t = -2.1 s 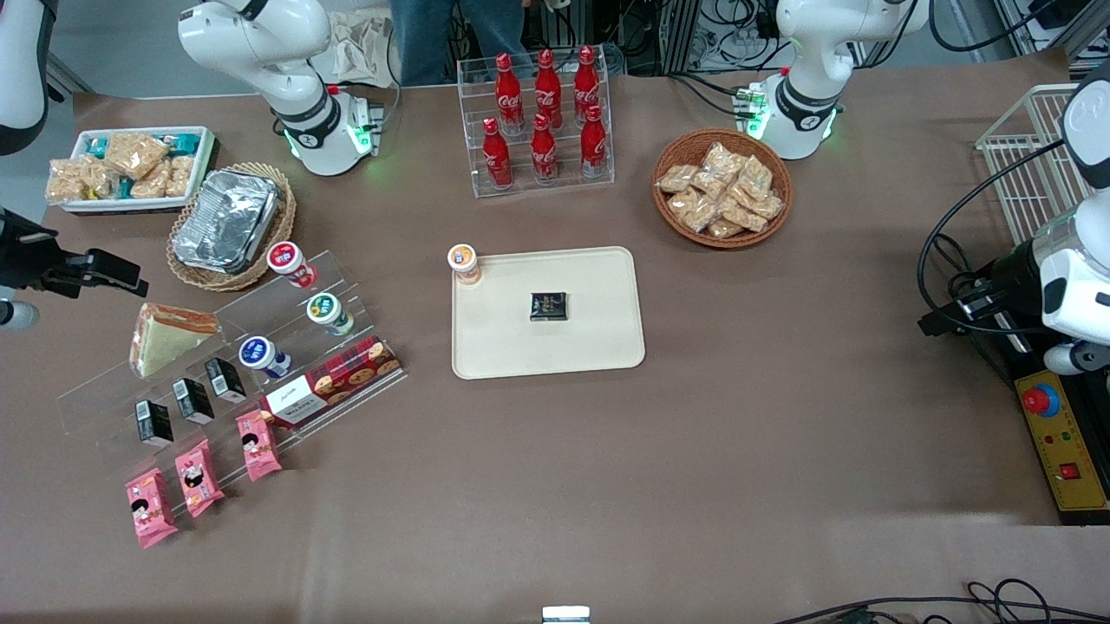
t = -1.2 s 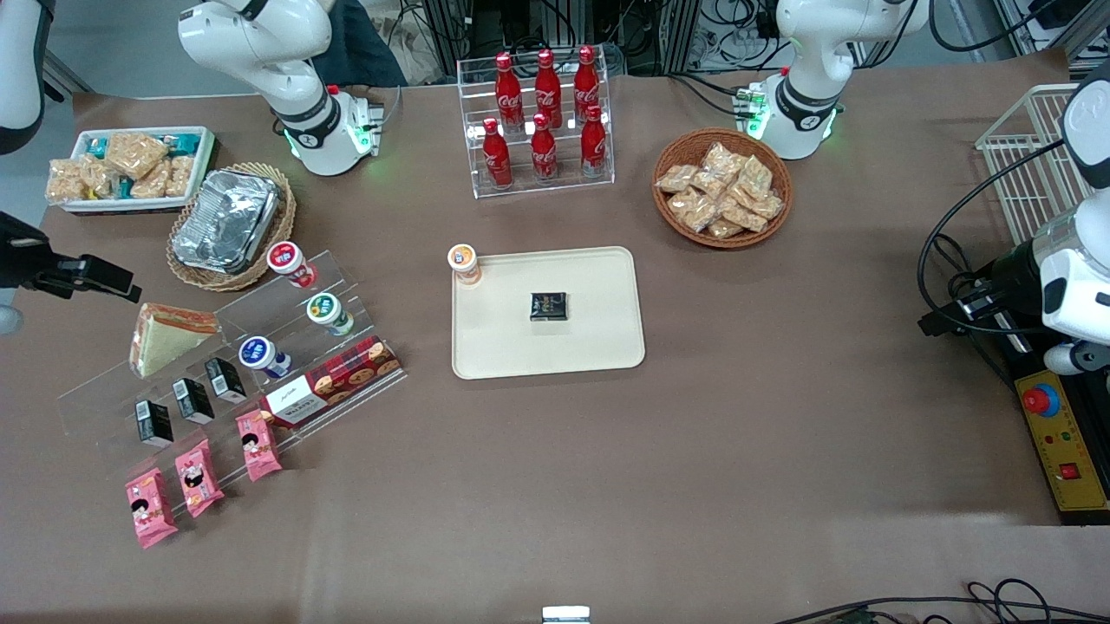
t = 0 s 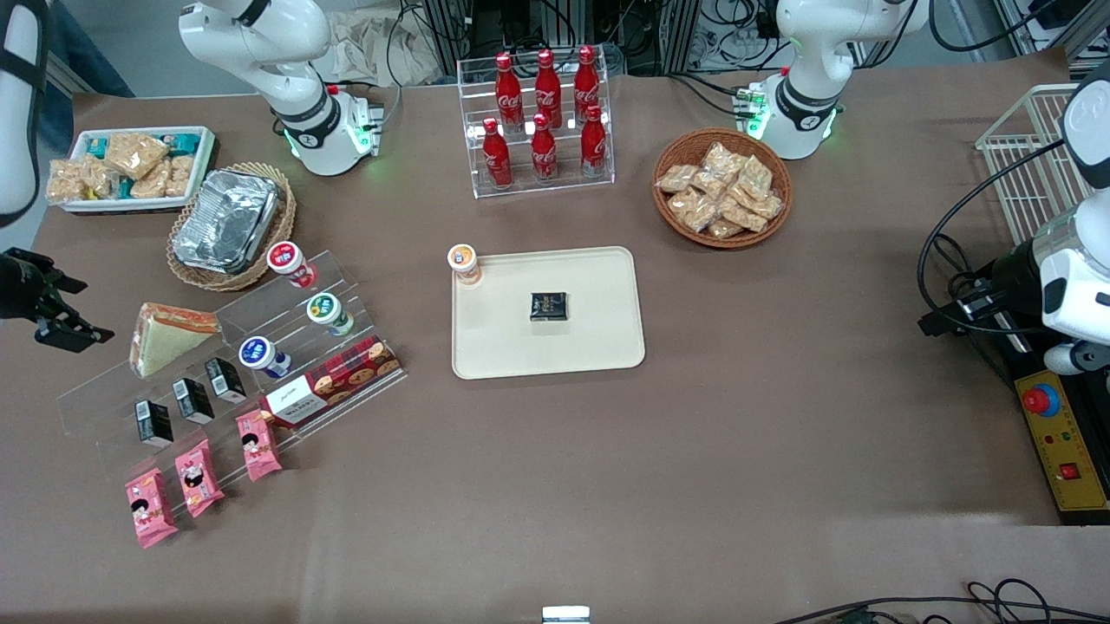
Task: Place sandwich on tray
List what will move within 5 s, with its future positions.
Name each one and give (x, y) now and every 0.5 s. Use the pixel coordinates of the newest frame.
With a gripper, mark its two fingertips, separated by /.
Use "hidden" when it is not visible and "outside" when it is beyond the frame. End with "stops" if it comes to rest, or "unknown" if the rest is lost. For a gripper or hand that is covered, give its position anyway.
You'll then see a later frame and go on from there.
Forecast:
wrapped triangular sandwich: (168, 335) (168, 335) (168, 335) (167, 335) (166, 336) (167, 336) (198, 330) (230, 324) (287, 336) (367, 367) (420, 393)
gripper: (84, 292)/(108, 337) (114, 304)/(130, 349) (134, 313)/(148, 356) (149, 318)/(163, 359) (157, 328)/(165, 352) (148, 334)/(156, 351) (116, 331)/(124, 338) (190, 320)/(201, 325) (285, 320)/(298, 319) (346, 351)/(358, 343) (389, 388)/(396, 376)

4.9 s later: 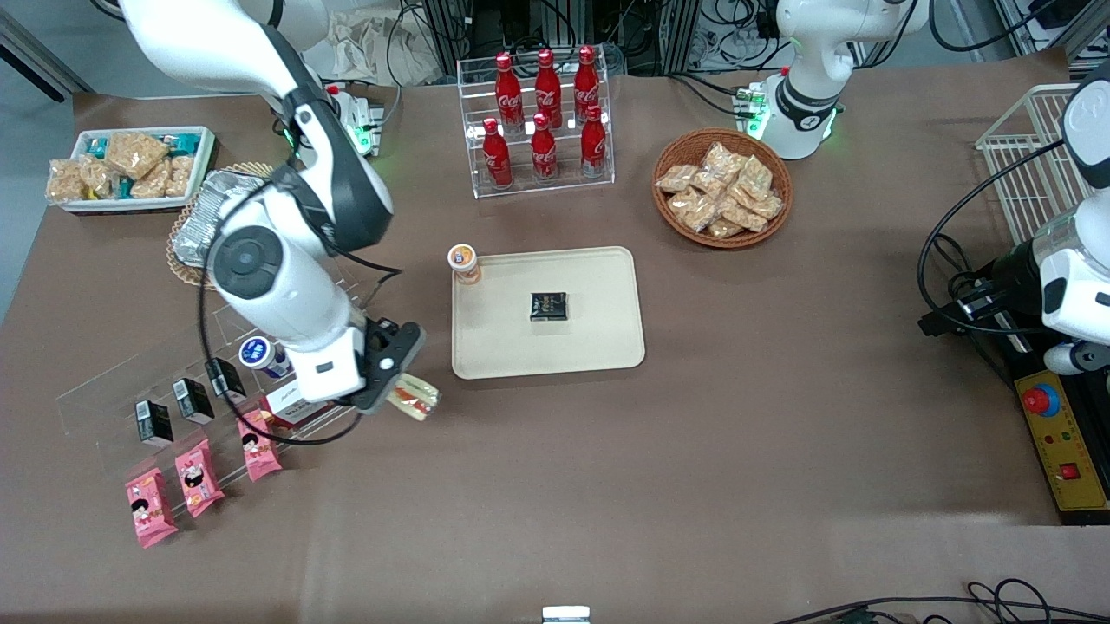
wrapped triangular sandwich: (409, 395) (489, 378) (507, 352) (530, 343) stops
gripper: (381, 386)/(389, 375) (466, 373)/(470, 362) (506, 352)/(507, 341) (532, 346)/(531, 336) (538, 342)/(537, 326) (538, 353)/(536, 311) (533, 342)/(532, 296) (406, 370)/(424, 316) (253, 404)/(293, 353) (158, 393)/(209, 369) (96, 289)/(154, 289)

